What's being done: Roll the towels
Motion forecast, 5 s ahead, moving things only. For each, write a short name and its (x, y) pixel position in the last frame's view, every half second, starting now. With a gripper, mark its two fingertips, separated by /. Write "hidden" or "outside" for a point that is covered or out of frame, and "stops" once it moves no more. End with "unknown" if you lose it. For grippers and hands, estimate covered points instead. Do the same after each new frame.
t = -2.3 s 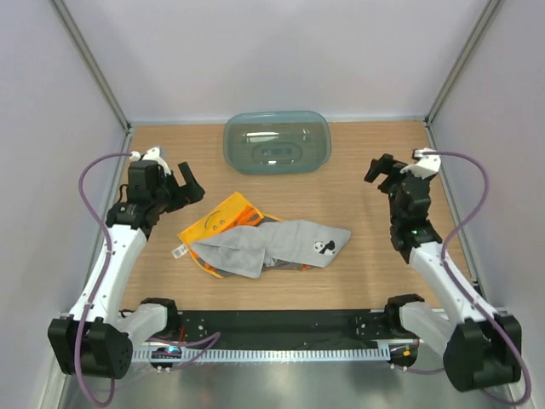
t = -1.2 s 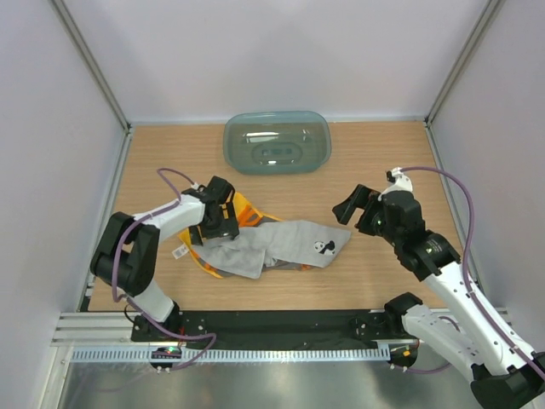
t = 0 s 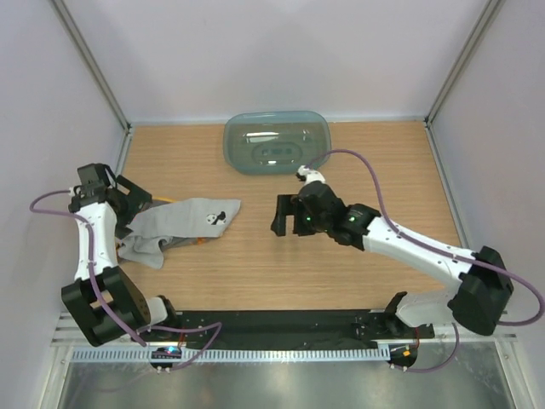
light gray panda towel: (179, 226) (179, 226) (179, 226) (179, 226) (178, 226) (184, 222) (255, 240) (273, 245) stops
robot's left gripper: (133, 229)/(151, 202) (146, 228)/(166, 204) (149, 227)/(169, 204) (149, 226)/(169, 203) (150, 226)/(170, 203) (150, 226)/(170, 204) (161, 224)/(183, 206) (185, 241)/(206, 226) (203, 278)/(221, 266) (203, 279)/(218, 269) (211, 267)/(211, 267)
robot's right gripper: (272, 226)/(300, 223) (217, 217)/(239, 212) (221, 226)/(232, 224) (216, 226)/(231, 223) (225, 226)/(227, 226) (239, 202)/(239, 202) (337, 208)/(370, 210) (324, 232)/(354, 235) (335, 247)/(363, 256) (335, 246)/(363, 256) (335, 252)/(355, 260)

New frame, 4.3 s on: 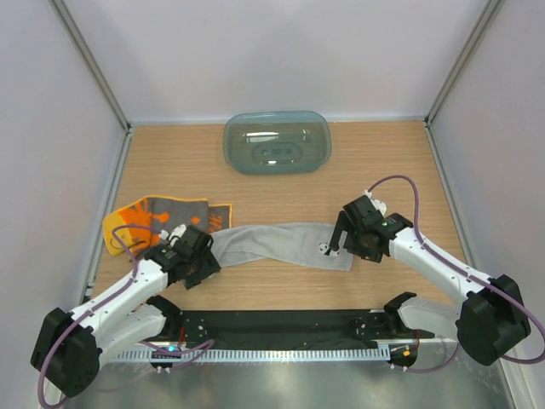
light gray panda towel: (273, 245) (273, 245) (274, 245) (275, 246) (279, 196) (283, 141) (281, 201) (290, 239) stops
robot's left gripper: (201, 280)/(217, 269) (211, 267)/(212, 267) (209, 263)/(209, 263) (207, 263)/(207, 263) (211, 239)/(211, 238) (214, 131)/(214, 130) (211, 244)/(214, 242) (202, 260)/(225, 244) (202, 275)/(223, 263) (208, 278)/(219, 272) (216, 271)/(216, 270)
robot's right gripper: (334, 246)/(362, 256) (334, 247)/(360, 256) (335, 264)/(350, 271) (343, 266)/(345, 267) (340, 236)/(341, 237) (354, 132)/(356, 132) (359, 232)/(375, 241) (355, 231)/(381, 247) (355, 230)/(380, 247) (355, 228)/(380, 246) (360, 236)/(380, 254)

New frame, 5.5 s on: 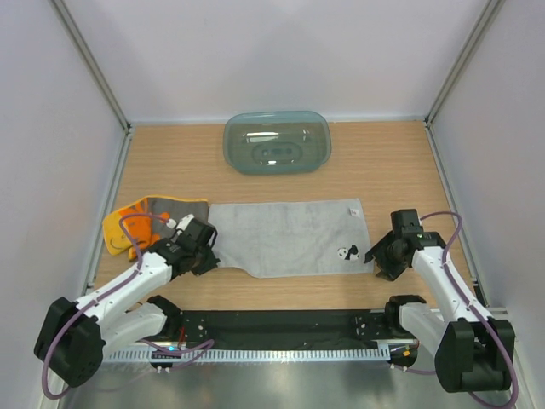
light gray panda towel: (290, 238) (290, 238) (290, 238) (289, 235) (289, 230) (288, 223) (288, 218) (286, 215) stops
robot's left gripper: (215, 265)/(215, 265) (213, 266)/(214, 266) (212, 267)/(212, 267) (210, 268)/(210, 268) (210, 241)/(211, 241) (209, 212)/(209, 212) (213, 198)/(213, 198) (209, 197)/(209, 197) (204, 197)/(214, 193) (184, 216)/(209, 202) (183, 233)/(199, 218)
robot's right gripper: (366, 262)/(378, 274) (370, 268)/(376, 275) (370, 266)/(370, 266) (378, 256)/(378, 256) (366, 231)/(366, 231) (360, 207)/(360, 207) (358, 203)/(358, 203) (359, 194)/(359, 194) (353, 197)/(356, 199) (357, 192)/(380, 209) (351, 212)/(373, 229)

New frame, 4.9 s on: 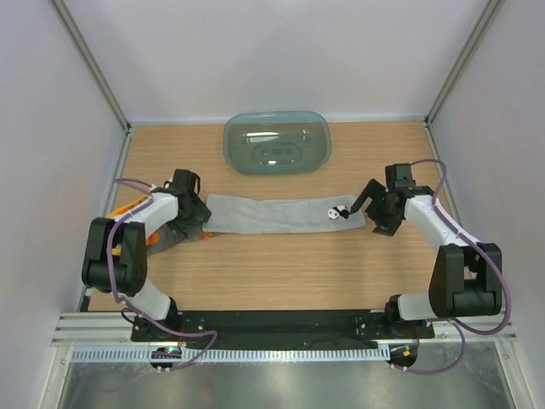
light gray panda towel: (284, 215) (281, 216) (277, 217) (290, 219) (301, 221) (305, 222) (306, 222) (309, 223) (310, 224) (310, 224) (303, 221)
orange and dark gray towel: (161, 223) (156, 222) (149, 223) stops
robot's left gripper: (187, 235)/(205, 221) (174, 231)/(184, 220) (140, 231)/(146, 214) (157, 231)/(166, 213) (220, 217)/(236, 207) (284, 212)/(297, 208) (314, 229)/(320, 227) (310, 229)/(327, 226) (309, 227)/(322, 227) (308, 240)/(317, 240) (309, 242)/(318, 241)
robot's right gripper: (352, 213)/(374, 230) (346, 216)/(366, 232) (348, 216)/(361, 226) (365, 222)/(365, 223) (386, 224)/(386, 225) (387, 209)/(387, 209) (387, 219)/(387, 219) (392, 224)/(392, 224) (391, 228)/(391, 228) (390, 228)/(390, 228) (375, 210)/(375, 211)

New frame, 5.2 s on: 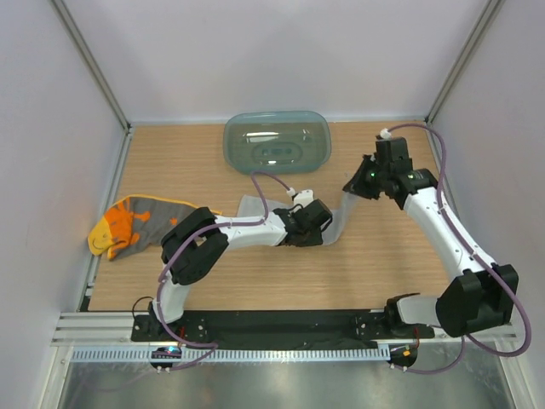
light gray panda towel: (300, 219) (285, 218) (278, 219) (272, 222) (271, 223) (271, 223) (272, 222) (266, 219) (258, 215) (257, 215) (266, 220)
robot's left gripper: (310, 242)/(319, 241) (273, 243)/(301, 241) (204, 233)/(237, 229) (179, 240)/(213, 236) (180, 239)/(215, 236) (225, 214)/(255, 213) (248, 214)/(269, 213) (239, 218)/(259, 215) (216, 205)/(239, 204) (234, 207)/(260, 208) (224, 216)/(251, 217)
robot's right gripper: (346, 189)/(346, 189) (298, 182)/(299, 182) (273, 187)/(274, 187) (242, 206)/(242, 206) (223, 217)/(248, 217) (302, 187)/(302, 187) (295, 224)/(295, 224) (303, 239)/(303, 239) (321, 238)/(326, 239) (294, 210)/(298, 212) (284, 209)/(285, 209)

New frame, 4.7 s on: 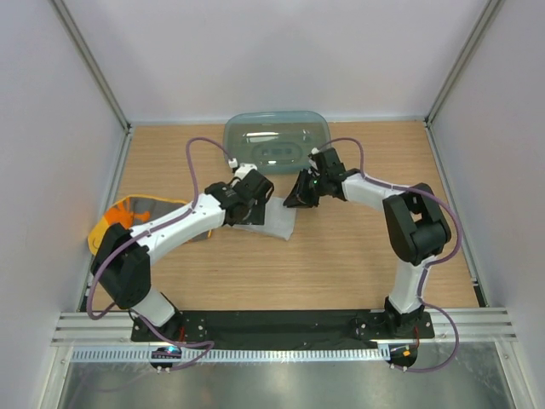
light gray panda towel: (258, 216) (272, 223) (282, 229) (284, 229) (284, 229) (283, 229) (283, 229) (283, 229) (281, 229) (279, 229) (279, 235)
robot's left gripper: (229, 217)/(255, 218) (223, 215)/(250, 215) (236, 220)/(260, 223) (288, 243)/(312, 258) (307, 255)/(329, 276) (309, 256)/(323, 271) (306, 257)/(308, 259) (299, 262)/(299, 263) (296, 263)/(296, 263) (292, 260)/(292, 260) (293, 266)/(293, 266)
robot's right gripper: (284, 204)/(287, 206) (288, 213)/(289, 213) (314, 227)/(321, 229) (352, 189)/(378, 198) (358, 206)/(387, 217) (359, 211)/(388, 222) (356, 212)/(386, 223) (320, 229)/(344, 241) (309, 238)/(327, 248) (317, 244)/(318, 244) (327, 224)/(345, 231)

